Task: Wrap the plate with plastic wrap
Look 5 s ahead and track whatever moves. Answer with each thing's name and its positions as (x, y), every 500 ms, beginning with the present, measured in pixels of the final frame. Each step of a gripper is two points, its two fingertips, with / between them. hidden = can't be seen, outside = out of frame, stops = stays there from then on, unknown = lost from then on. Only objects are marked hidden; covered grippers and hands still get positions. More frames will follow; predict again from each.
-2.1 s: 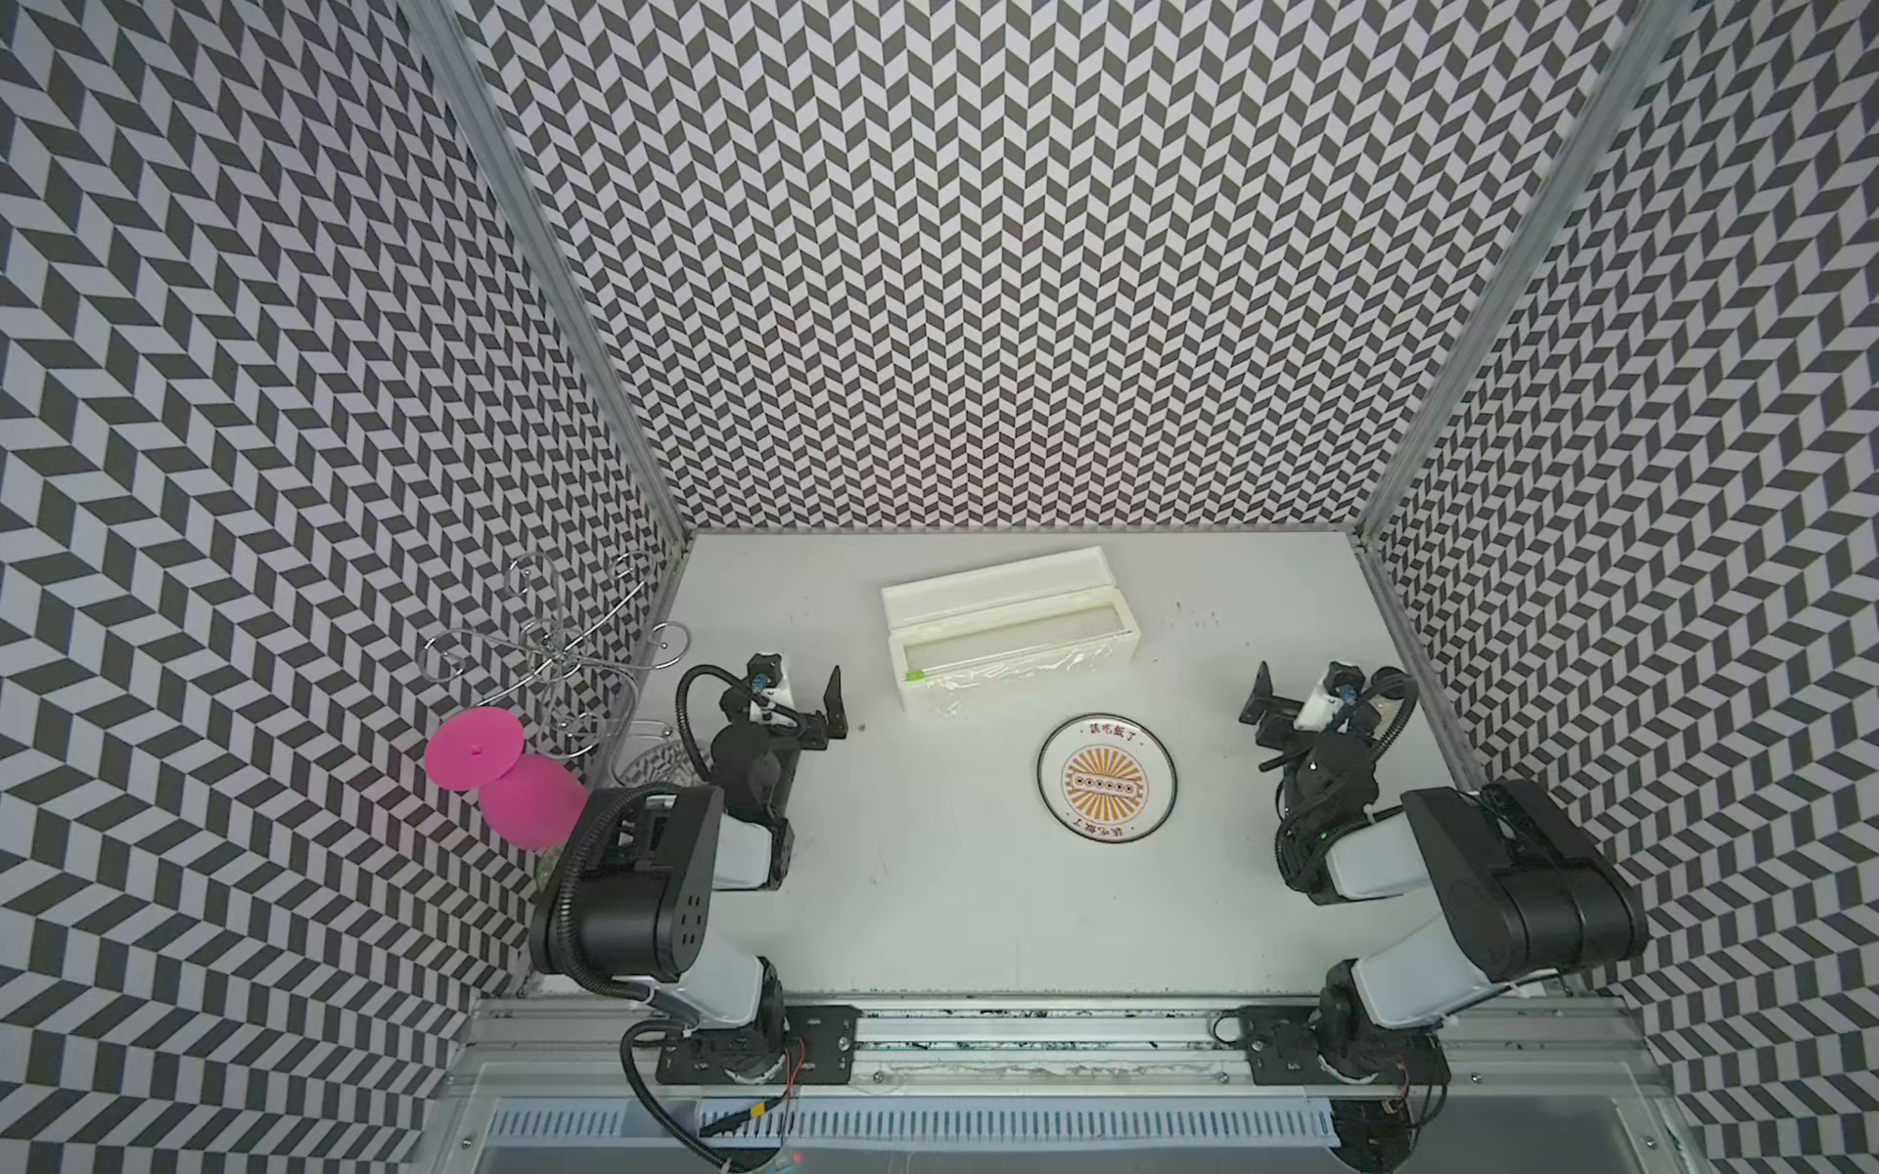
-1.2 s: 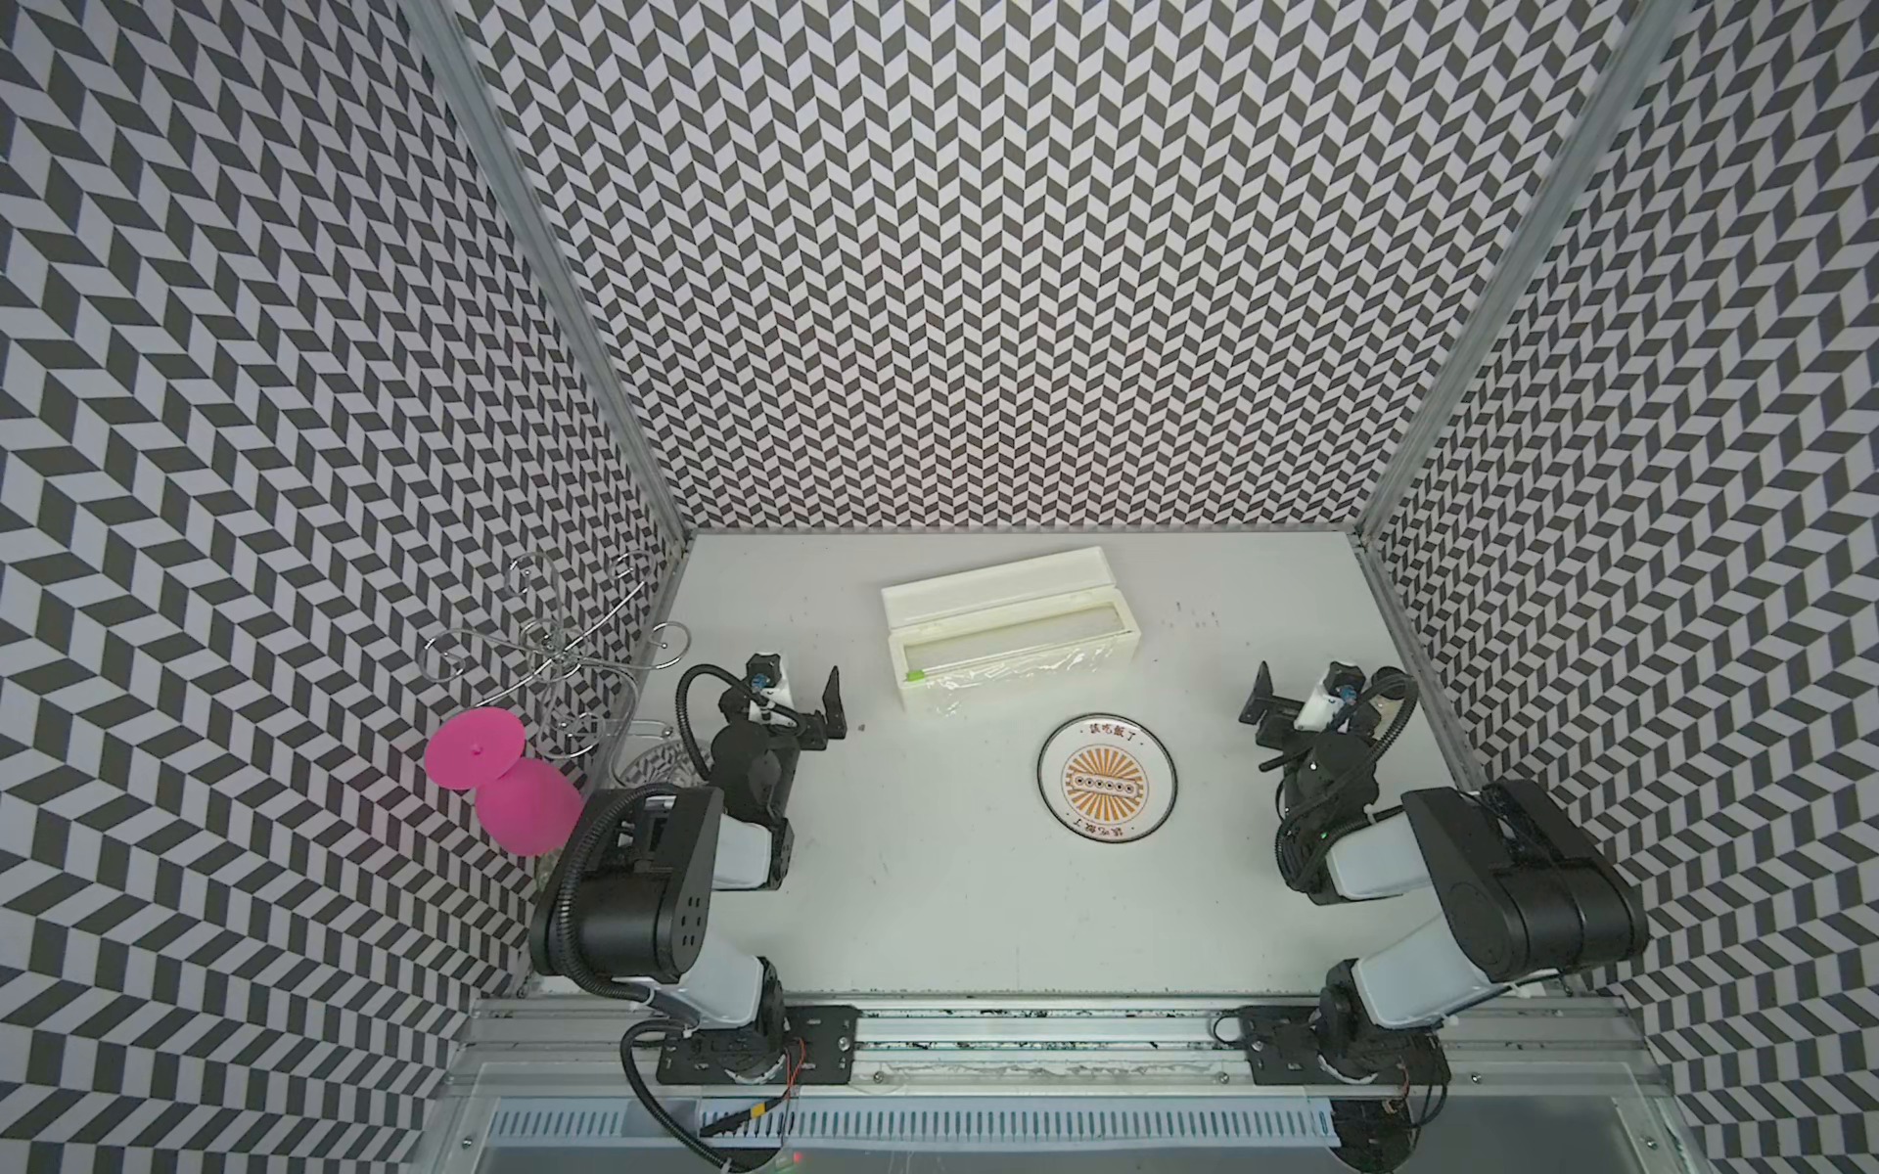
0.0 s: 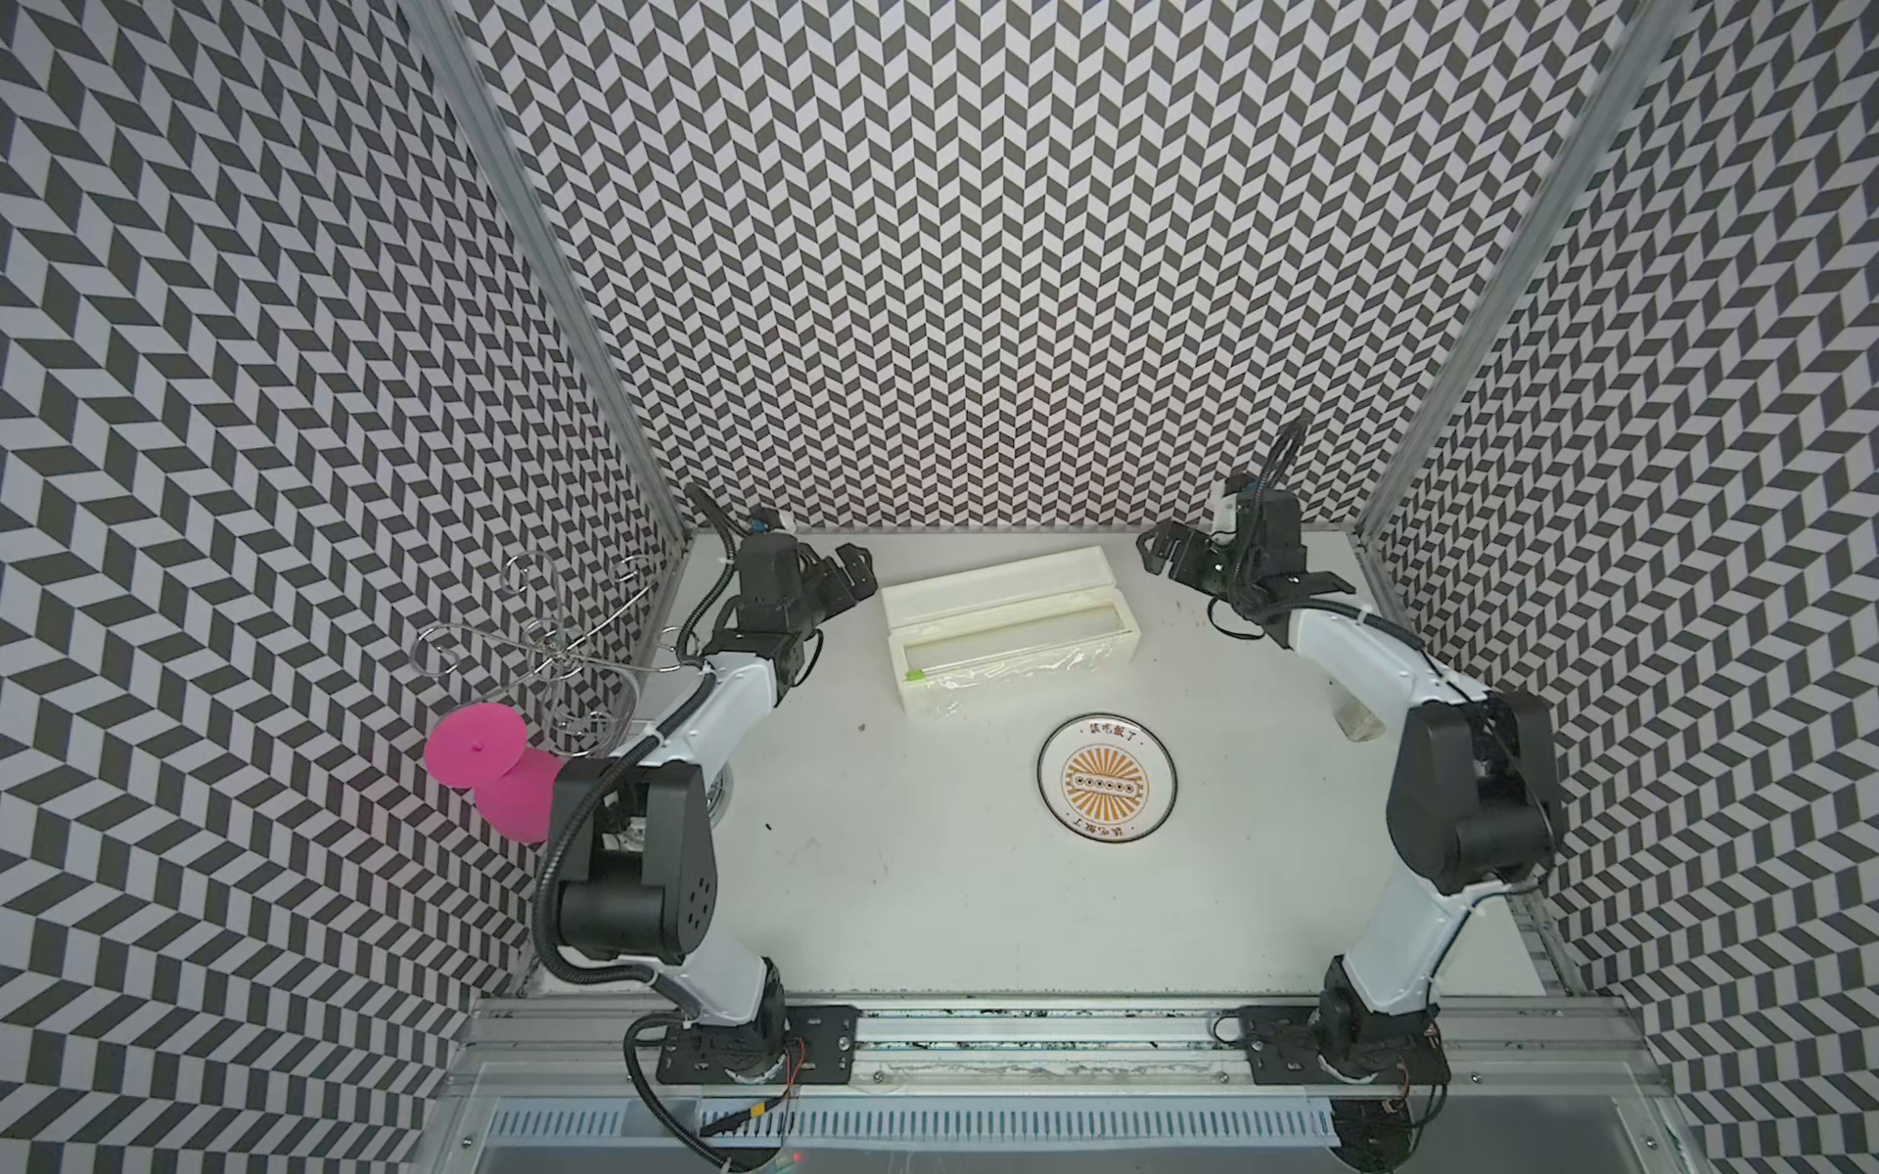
white plastic wrap dispenser: (1010, 628) (1010, 628) (1029, 633) (1067, 638) stops
clear plastic wrap sheet: (1022, 669) (1022, 669) (1036, 671) (1070, 677) (1075, 681) (1075, 681) (1075, 681) (1075, 681) (1074, 681) (1071, 673) (1069, 633)
robot's left gripper: (811, 583)/(867, 553) (874, 628)/(921, 601) (917, 621)/(963, 599) (967, 612)/(1014, 593) (918, 593)/(964, 568) (937, 725)/(978, 708) (969, 722)/(1008, 712) (990, 711)/(1019, 706) (994, 704)/(1012, 701) (997, 698)/(998, 698) (993, 619)/(994, 618)
robot's right gripper: (1139, 540)/(1192, 561) (1065, 579)/(1114, 595) (1080, 606)/(1126, 625) (1129, 617)/(1178, 641) (1170, 693)/(1224, 719) (1127, 792)/(1169, 809) (1110, 762)/(1152, 778) (1148, 701)/(1178, 723) (1122, 681)/(1147, 699) (1130, 687)/(1133, 690) (1137, 611)/(1137, 612)

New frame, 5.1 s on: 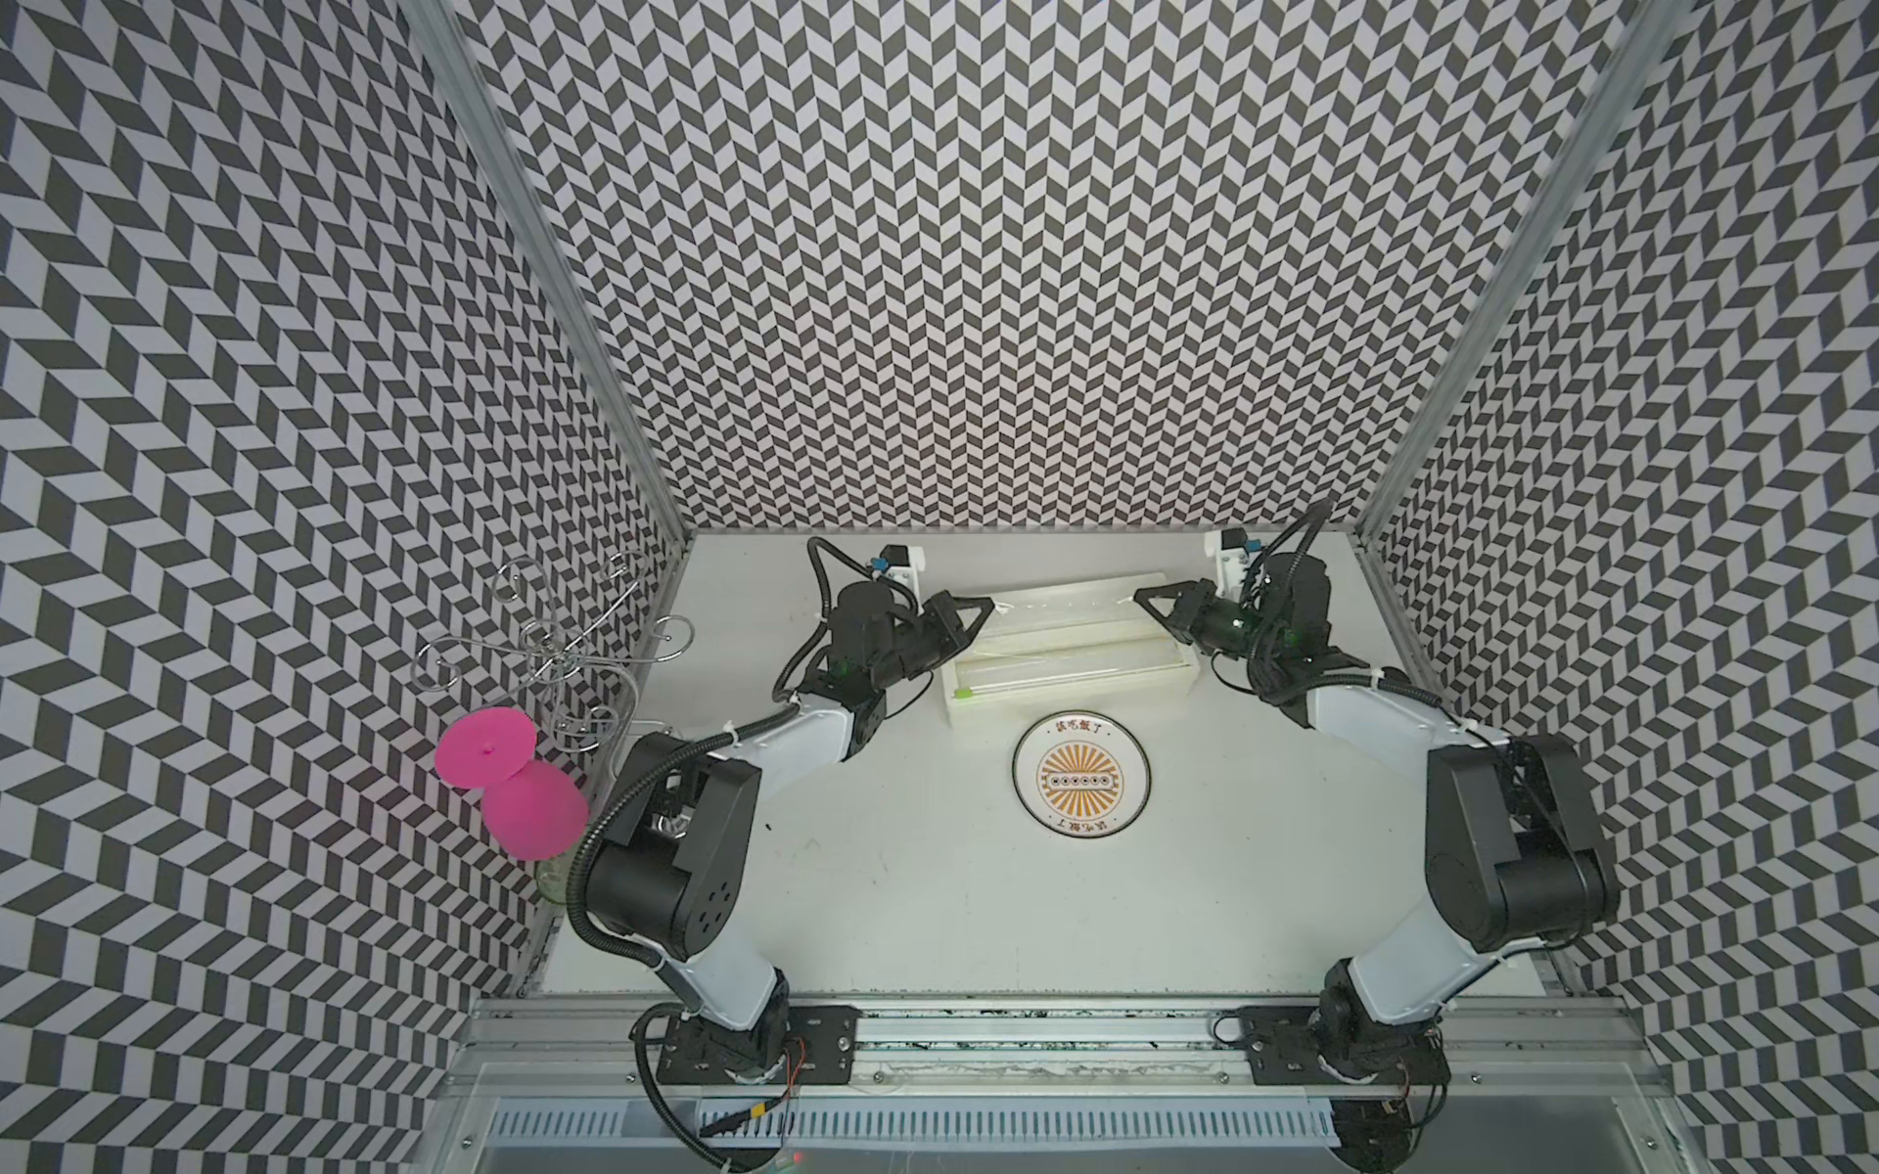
clear plastic wrap sheet: (1069, 625) (1069, 596) (1086, 640) (1092, 743) (1089, 772) (1083, 781) (1080, 769) stops
robot's left gripper: (990, 601)/(990, 600) (982, 542)/(982, 541) (1006, 640)/(1006, 640) (1016, 826)/(1017, 826) (1003, 870)/(1004, 870) (1002, 893)/(1003, 893) (998, 834)/(999, 833) (1010, 794)/(1012, 793) (962, 782)/(976, 775) (998, 798)/(1027, 788) (1005, 796)/(1023, 790)
robot's right gripper: (1138, 592)/(1138, 593) (1161, 544)/(1162, 544) (1194, 629)/(1195, 630) (1212, 794)/(1213, 795) (1209, 869)/(1211, 870) (1199, 873)/(1201, 874) (1179, 821)/(1180, 822) (1158, 790)/(1160, 792) stops

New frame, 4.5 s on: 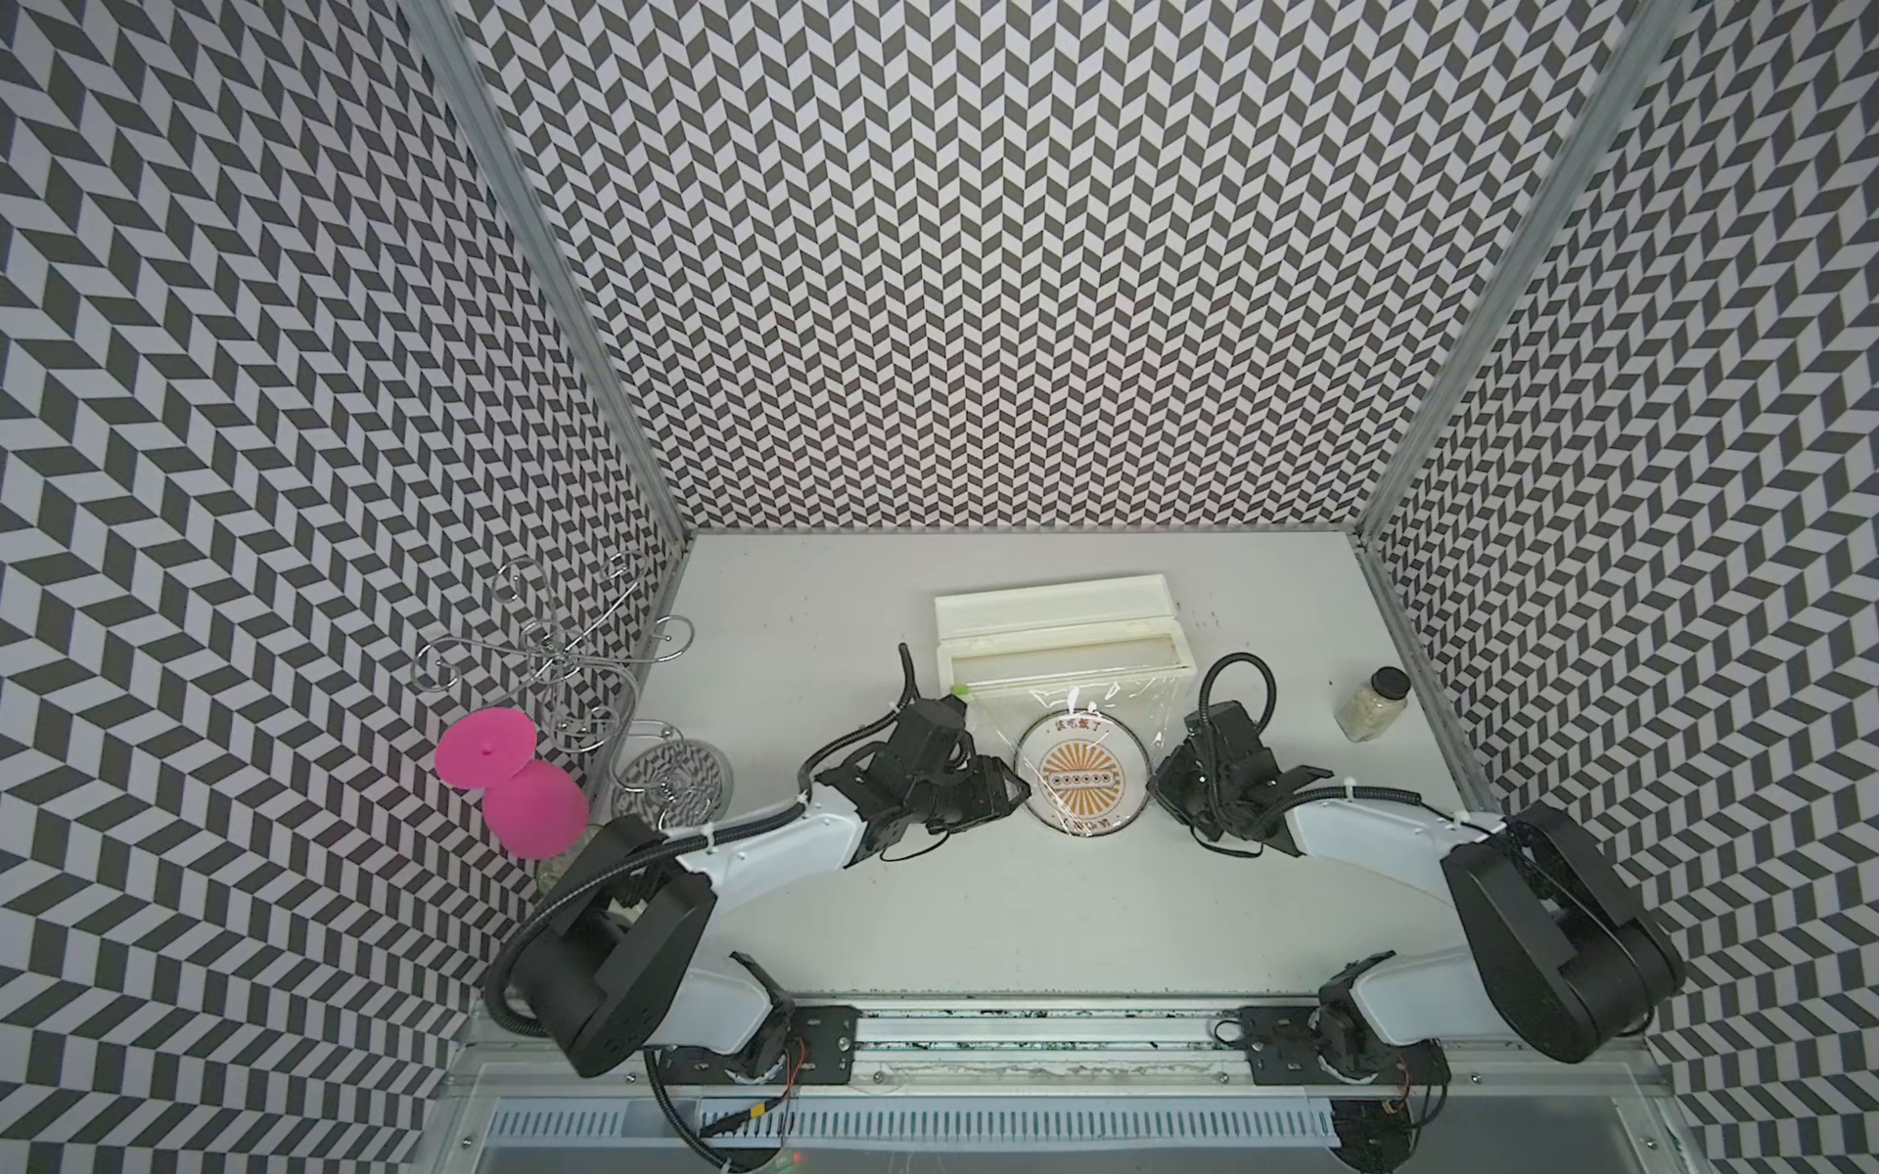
robot's left gripper: (998, 798)/(1027, 788) (1005, 796)/(1023, 790) (985, 808)/(986, 808) (950, 805)/(973, 794) (1001, 808)/(1031, 793) (1028, 800)/(1053, 786) (1045, 798)/(1054, 791) stops
robot's right gripper: (1156, 789)/(1157, 790) (1155, 789)/(1157, 790) (1154, 790)/(1155, 791) (1152, 790)/(1154, 791) (1152, 789)/(1153, 791) (1148, 786)/(1149, 787) (1142, 785)/(1144, 787) (1166, 793)/(1168, 795) (1195, 769)/(1225, 792) (1121, 770)/(1142, 784) (1101, 768)/(1117, 787)

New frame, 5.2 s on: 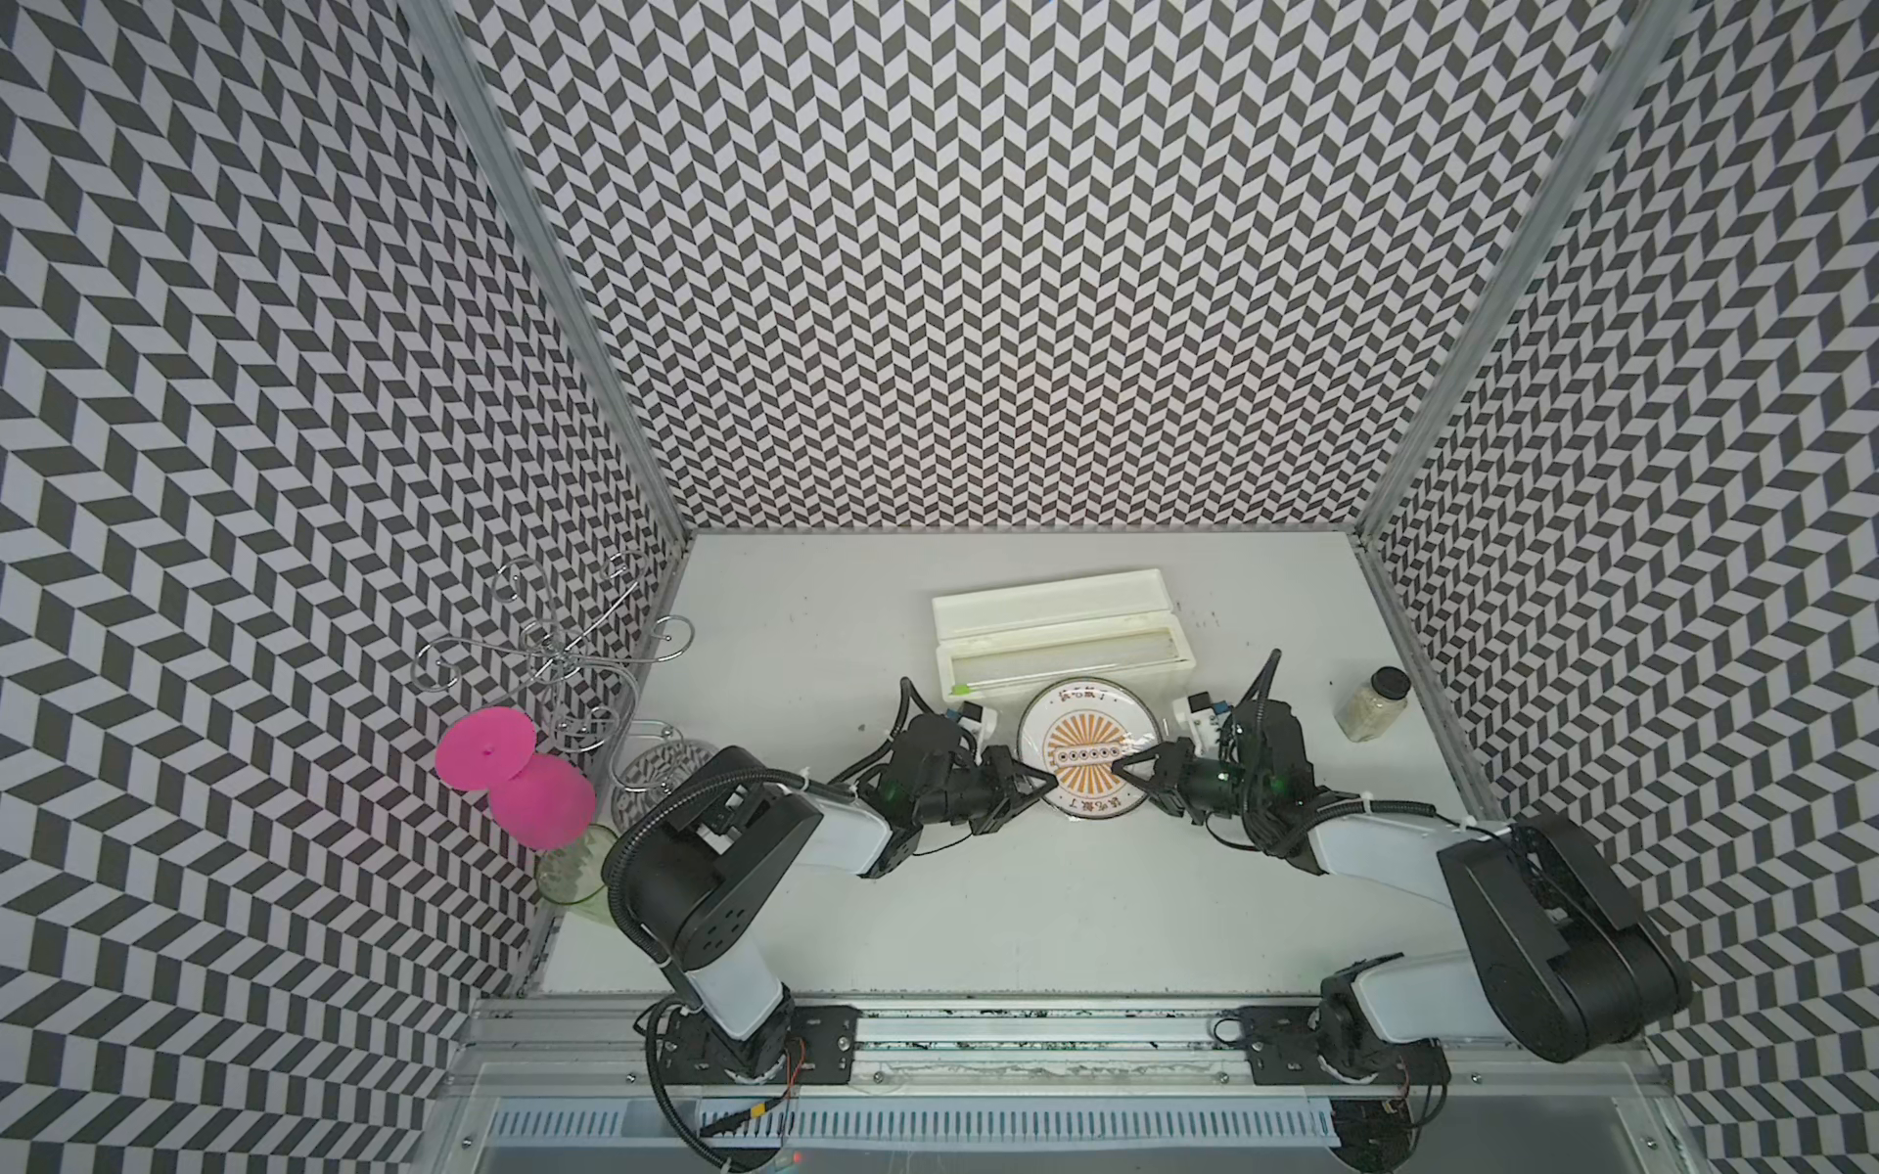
round plate with orange sunburst: (1089, 745) (1091, 756) (1092, 745) (1092, 704) (1096, 704) (1096, 805) (1090, 848) stops
clear plastic wrap sheet: (1083, 740) (1085, 746) (1088, 735) (1090, 700) (1094, 698) (1088, 772) (1084, 803) stops
robot's left gripper: (1056, 786)/(1058, 784) (1058, 796)/(1060, 794) (1058, 800)/(1060, 798) (1056, 725)/(1058, 723) (1059, 740)/(1061, 737) (1053, 860)/(1055, 857) (1051, 893)/(1054, 890) (1045, 900)/(1050, 895) (1028, 904)/(1047, 889) (980, 784)/(1009, 767) (913, 684)/(942, 671)
robot's right gripper: (1110, 768)/(1116, 775) (1126, 758)/(1144, 783) (1132, 774)/(1140, 783) (1142, 696)/(1143, 698) (1152, 705)/(1153, 707) (1148, 831)/(1149, 833) (1147, 868)/(1149, 870) (1144, 867)/(1146, 870) (1150, 845)/(1163, 855) (1164, 773)/(1210, 794) (1042, 686)/(1075, 663)

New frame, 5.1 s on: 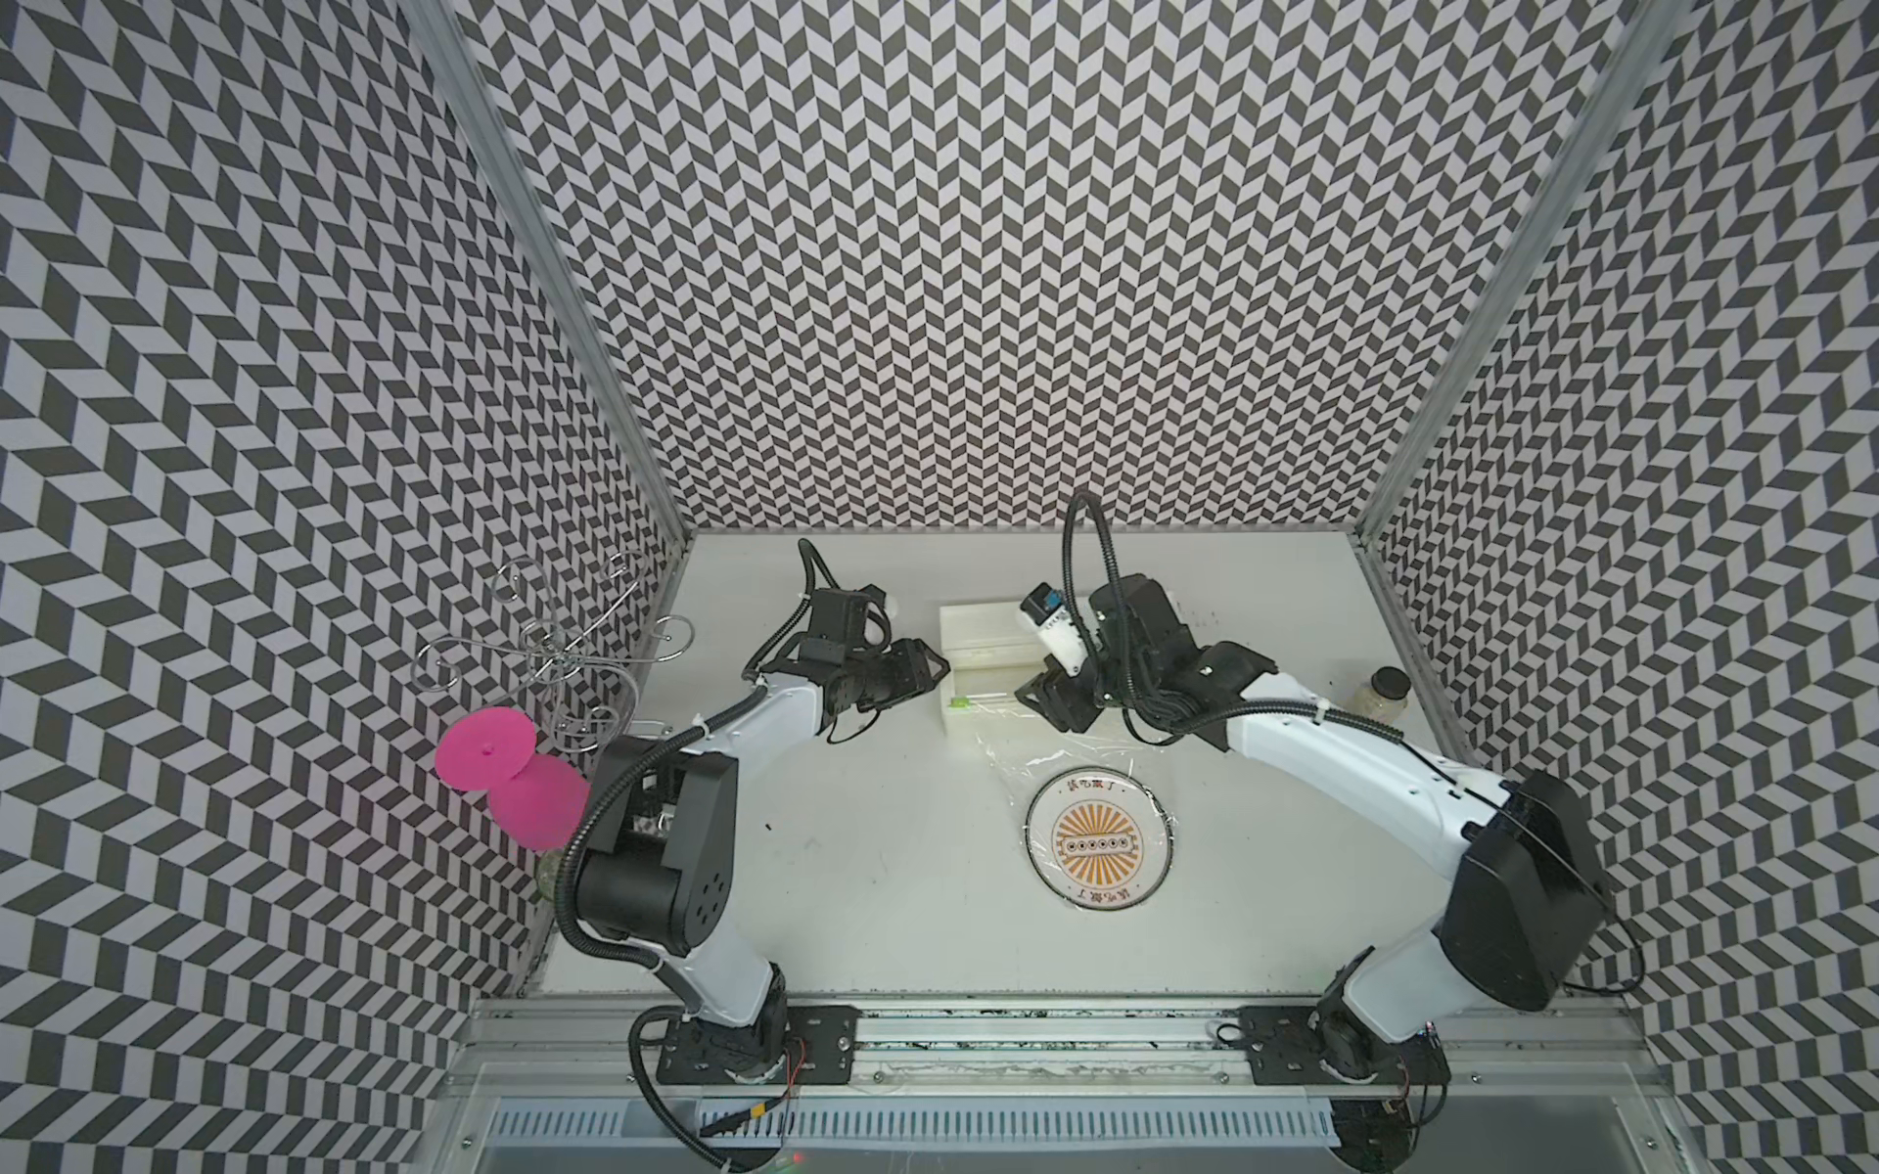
robot's right gripper: (1020, 692)/(1047, 662) (967, 679)/(976, 657) (951, 698)/(958, 676) (948, 704)/(954, 684) (949, 703)/(951, 692) (953, 693)/(954, 688) (952, 695)/(954, 690) (963, 690)/(964, 685) (986, 689)/(987, 684) (1007, 691)/(1008, 686) (1004, 700)/(1006, 683)

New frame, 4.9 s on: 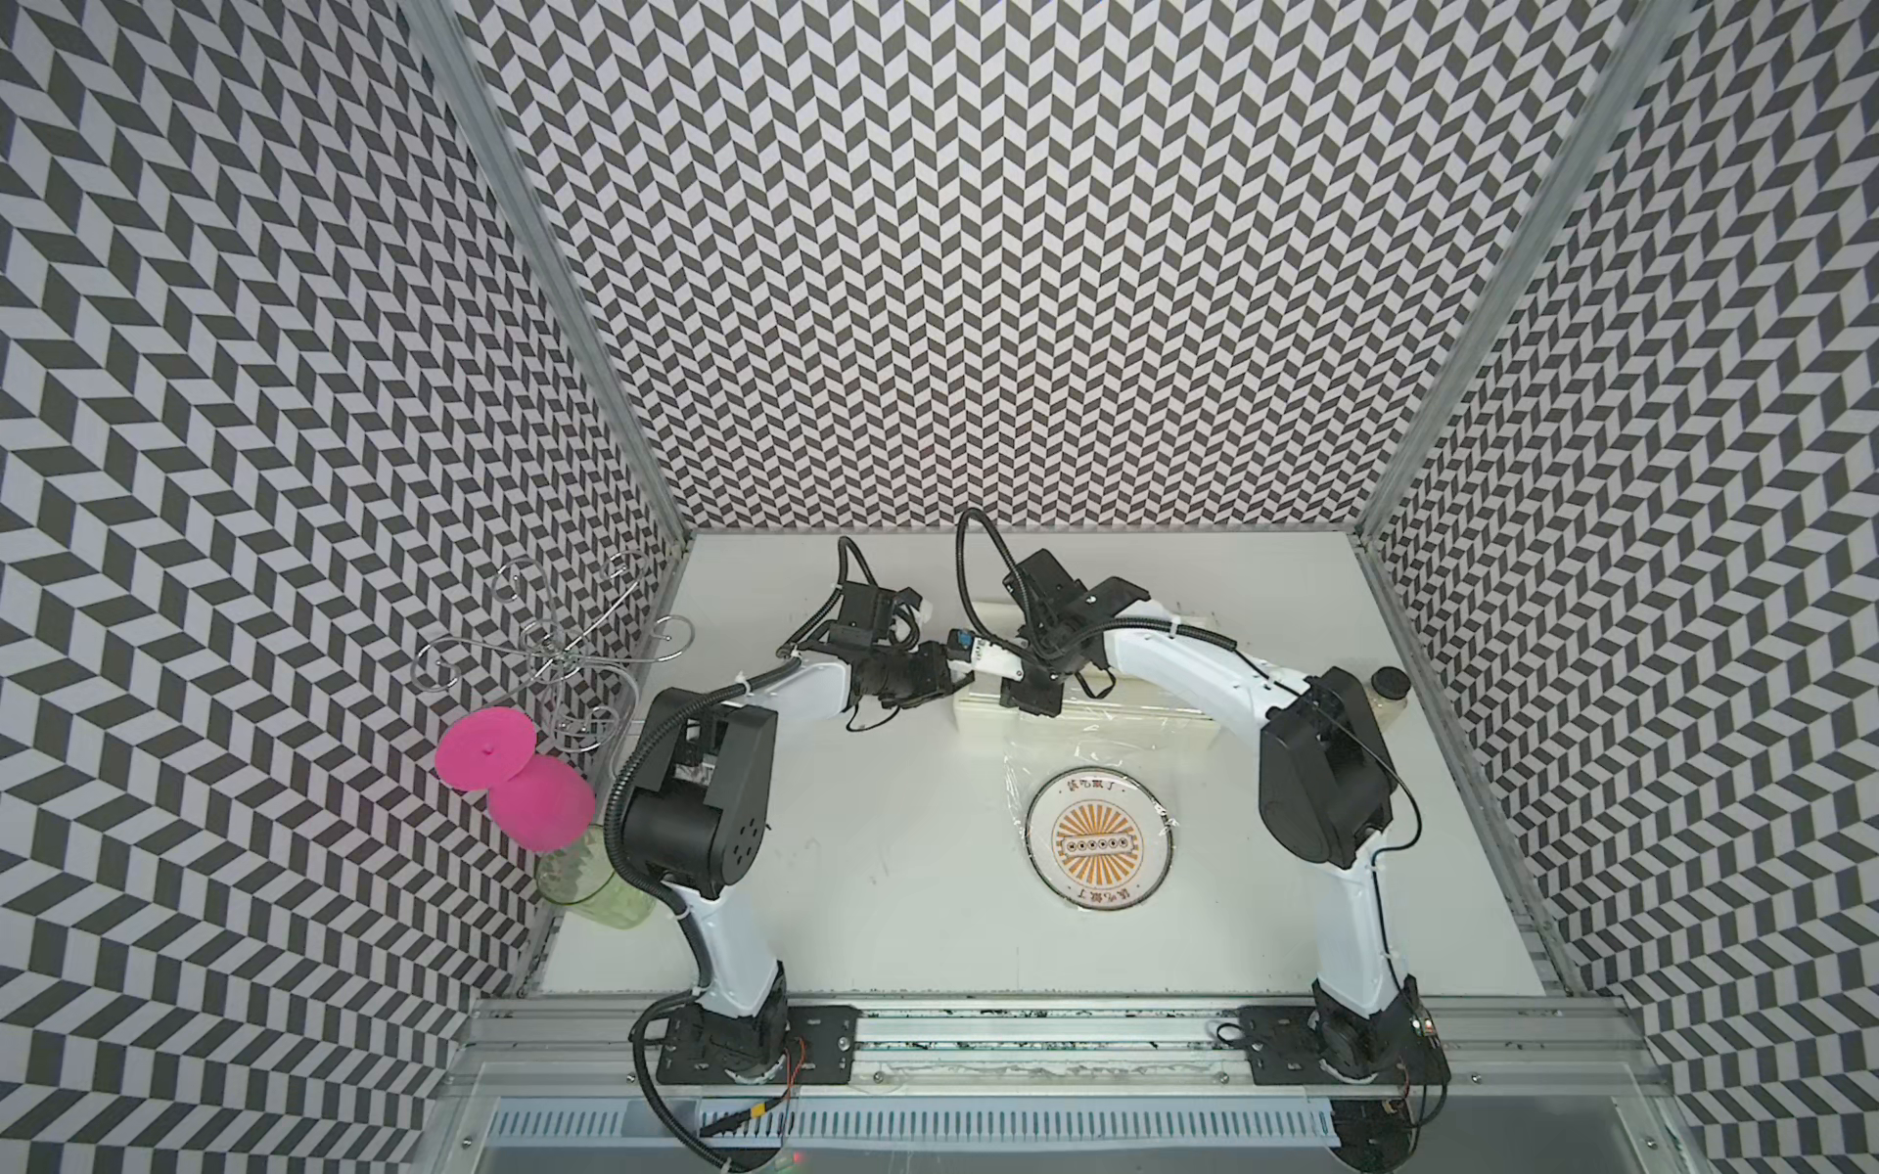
robot's right gripper: (1006, 700)/(1008, 688) (1001, 697)/(1004, 679) (1009, 702)/(1011, 688) (1010, 708)/(1013, 698) (1008, 709)/(1010, 699) (982, 706)/(983, 700) (967, 702)/(968, 698) (963, 697)/(973, 674) (999, 710)/(1011, 701) (969, 693)/(983, 678) (964, 702)/(972, 689)

